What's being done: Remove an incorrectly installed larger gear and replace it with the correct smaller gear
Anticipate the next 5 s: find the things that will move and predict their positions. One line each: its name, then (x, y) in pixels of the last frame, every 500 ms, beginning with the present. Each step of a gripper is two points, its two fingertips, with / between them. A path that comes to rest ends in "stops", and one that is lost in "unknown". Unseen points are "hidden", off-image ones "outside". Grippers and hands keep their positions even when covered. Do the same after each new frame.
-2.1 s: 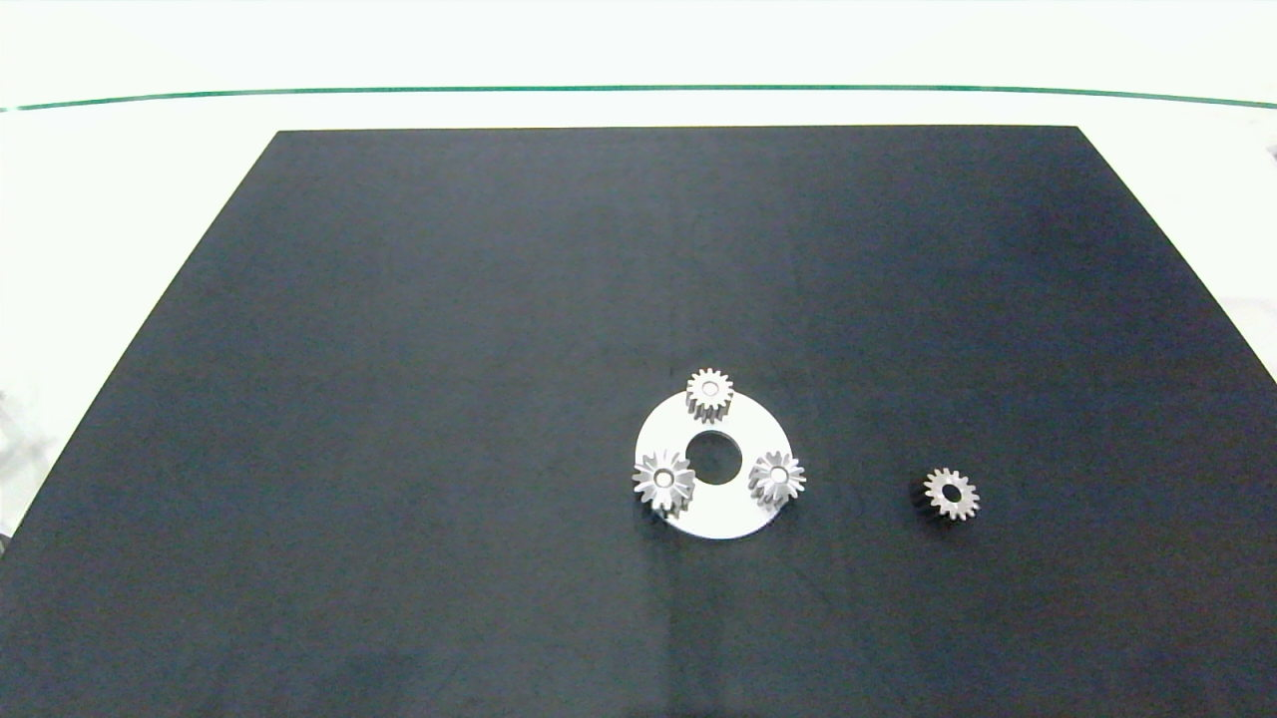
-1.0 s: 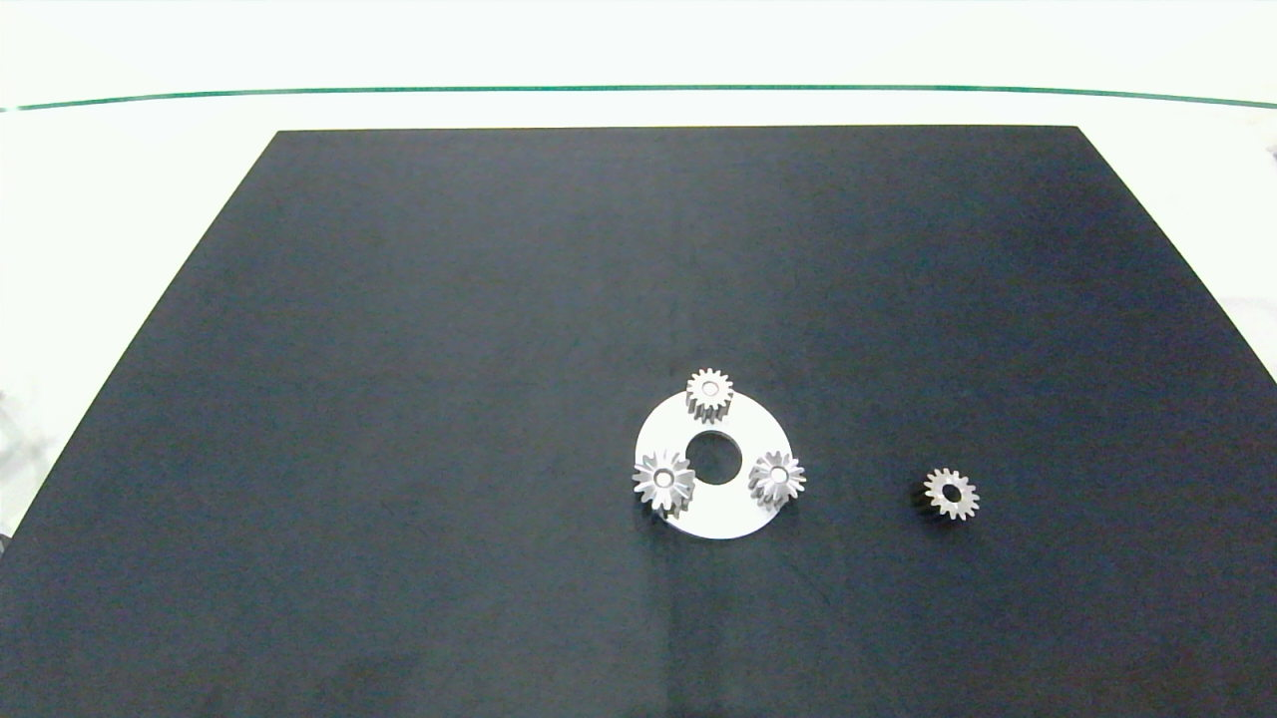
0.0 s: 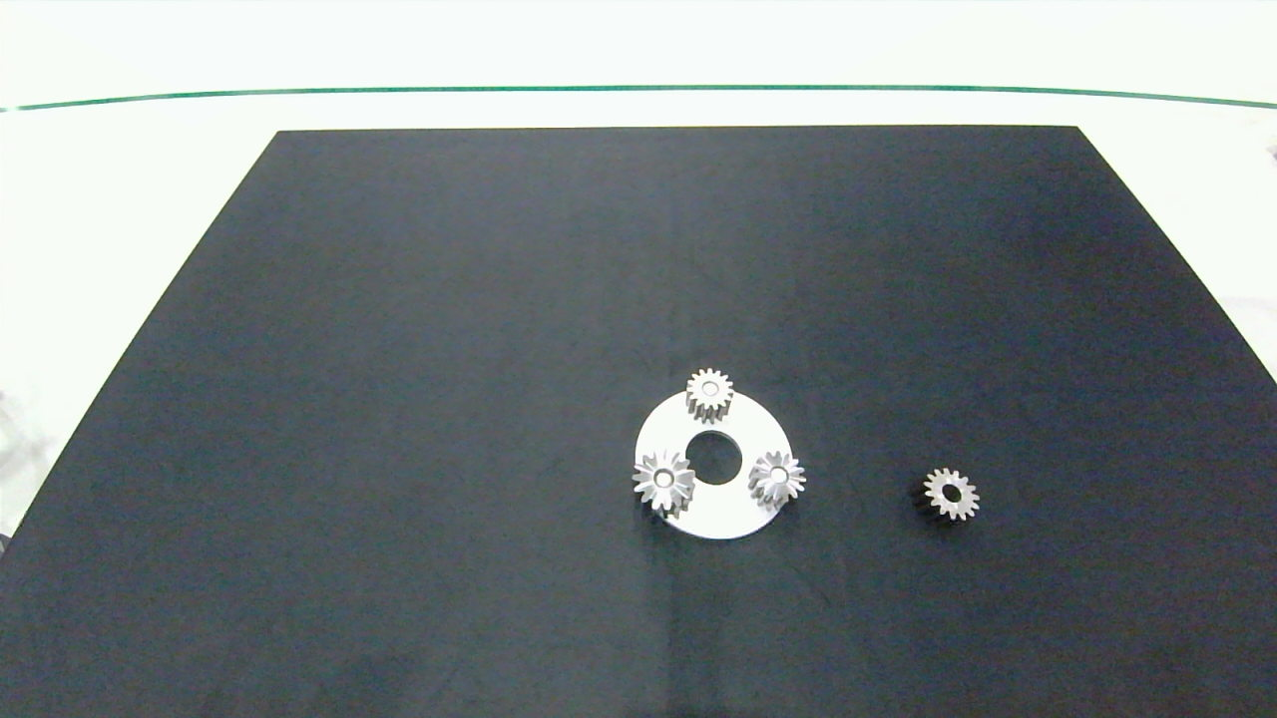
robot's left gripper: outside outside outside outside outside outside outside outside (157, 556)/(249, 711) (416, 497)/(505, 630) (525, 478)/(611, 572)

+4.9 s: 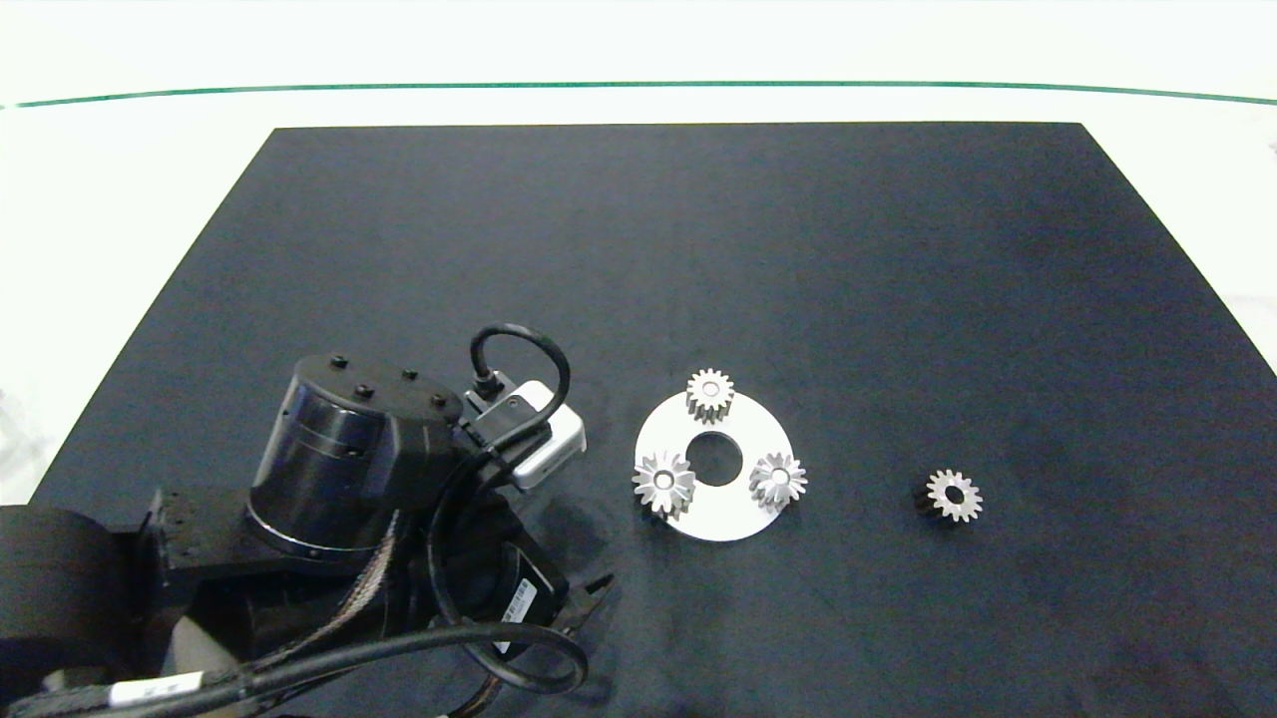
robot's left gripper: (517, 477)/(604, 572) (559, 458)/(645, 543) (590, 454)/(677, 540) (615, 443)/(702, 526) (624, 449)/(709, 530) (633, 451)/(706, 518) (643, 461)/(702, 516) (652, 467)/(698, 508) (658, 473)/(691, 502) (661, 483)/(684, 502) (656, 483)/(678, 503)

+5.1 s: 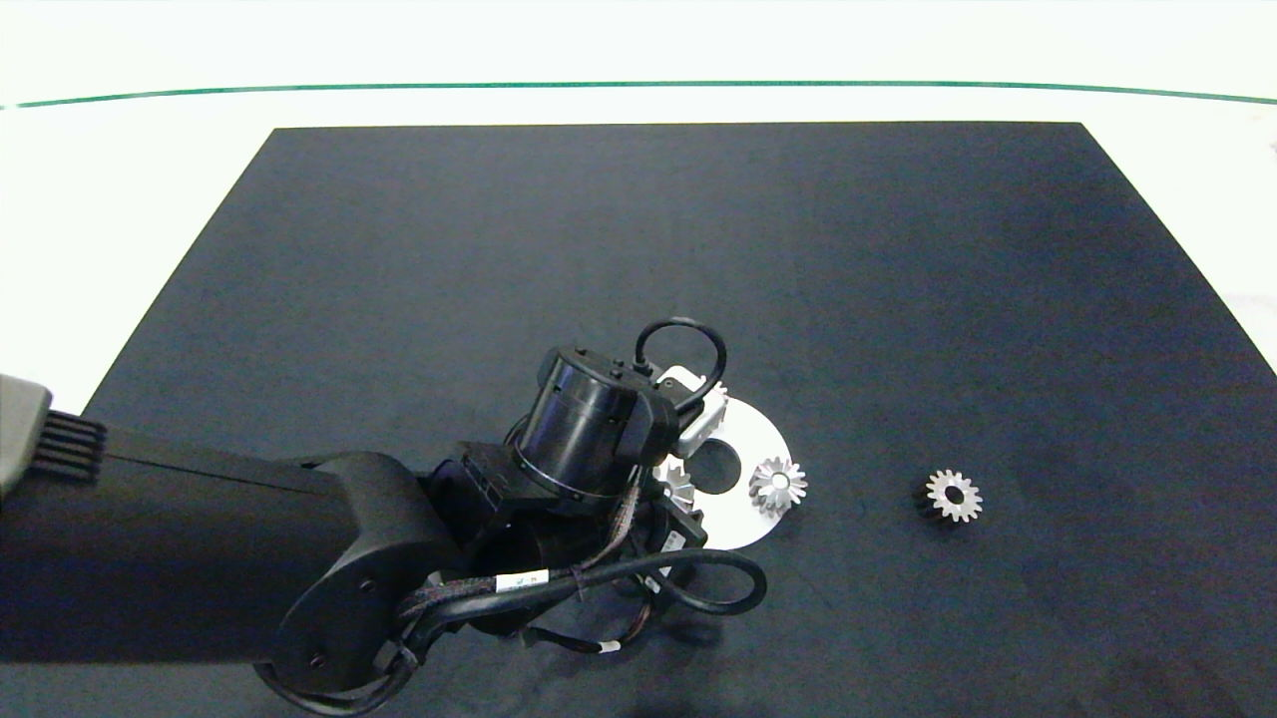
robot's left gripper: (655, 482)/(678, 502) (649, 485)/(671, 506) (655, 491)/(678, 512) (628, 461)/(717, 545) (630, 459)/(720, 542) (631, 464)/(718, 544) (638, 472)/(710, 540) (646, 480)/(705, 535) (654, 487)/(699, 529) (662, 495)/(693, 524) (666, 503)/(685, 521)

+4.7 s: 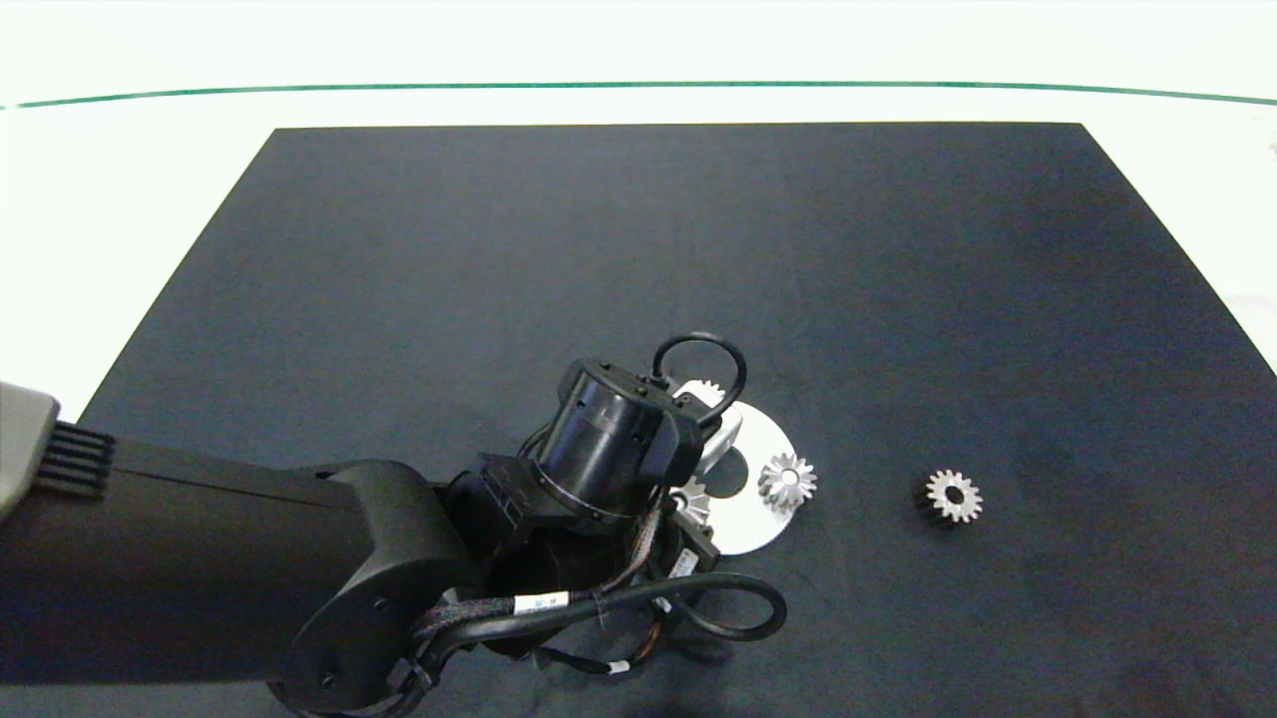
large silver gear: (680, 505) (680, 505) (683, 507) (685, 509) (685, 507) (680, 503) (665, 494) (621, 478) (565, 459) (524, 449) (521, 451)
robot's left gripper: (663, 498)/(689, 524) (666, 503)/(685, 521) (667, 504)/(687, 523) (672, 505)/(692, 524) (671, 502)/(691, 521) (667, 497)/(687, 517) (652, 491)/(672, 511) (617, 475)/(638, 493) (537, 444)/(557, 457) (482, 427)/(570, 482) (462, 425)/(555, 482)

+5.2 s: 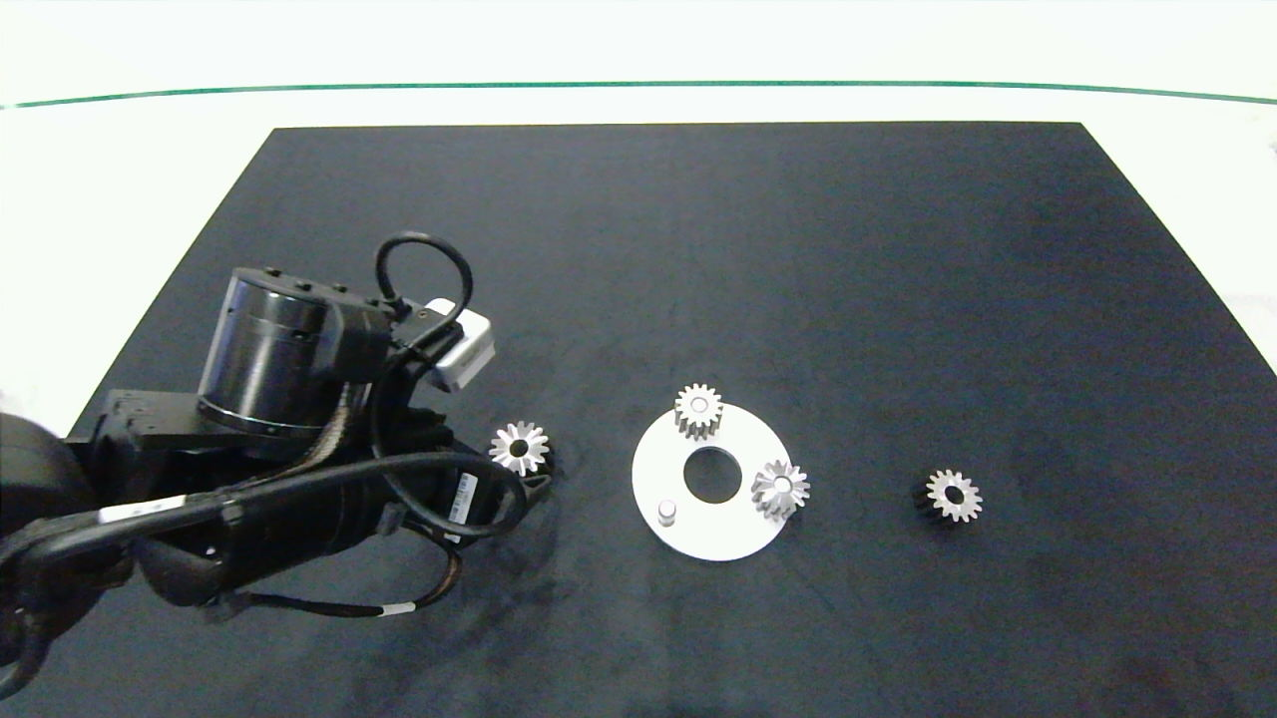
robot's left gripper: (437, 421)/(536, 479) (303, 385)/(427, 432) (111, 400)/(269, 433) outside/(141, 486) outside/(102, 514) outside/(85, 533) outside/(79, 537) outside/(82, 545) outside/(83, 560) outside/(88, 572) outside/(96, 583)
robot's right gripper: outside (1188, 579)/outside (1061, 548)/(1167, 488) (968, 521)/(1062, 471) (920, 514)/(1013, 462) (910, 507)/(992, 468) (923, 501)/(991, 470) (928, 499)/(983, 479) (935, 494)/(974, 480) (939, 491)/(963, 483) (948, 490)/(957, 487)

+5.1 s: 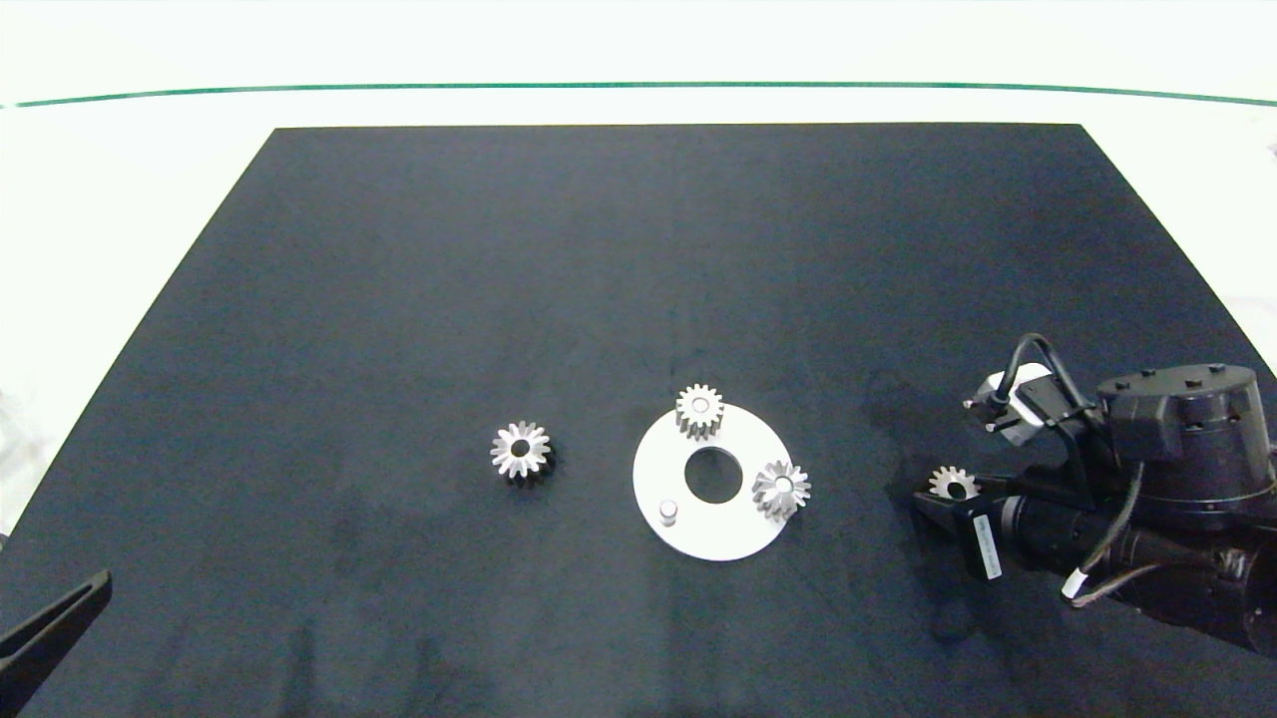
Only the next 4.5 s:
small silver gear: (954, 491) (960, 487) (943, 473) (891, 444) (819, 437) (740, 461) (708, 477) (688, 489) (676, 499) (666, 503)
robot's left gripper: outside/(97, 583) outside/(97, 584) outside/(102, 599) outside/(58, 611) outside outside outside outside outside outside
robot's right gripper: (950, 489)/(956, 487) (956, 487)/(960, 486) (958, 465)/(961, 463) (909, 434)/(913, 432) (821, 427)/(824, 425) (732, 451)/(735, 449) (704, 467)/(708, 464) (685, 482)/(688, 479) (679, 489)/(682, 487) (665, 488)/(668, 485)

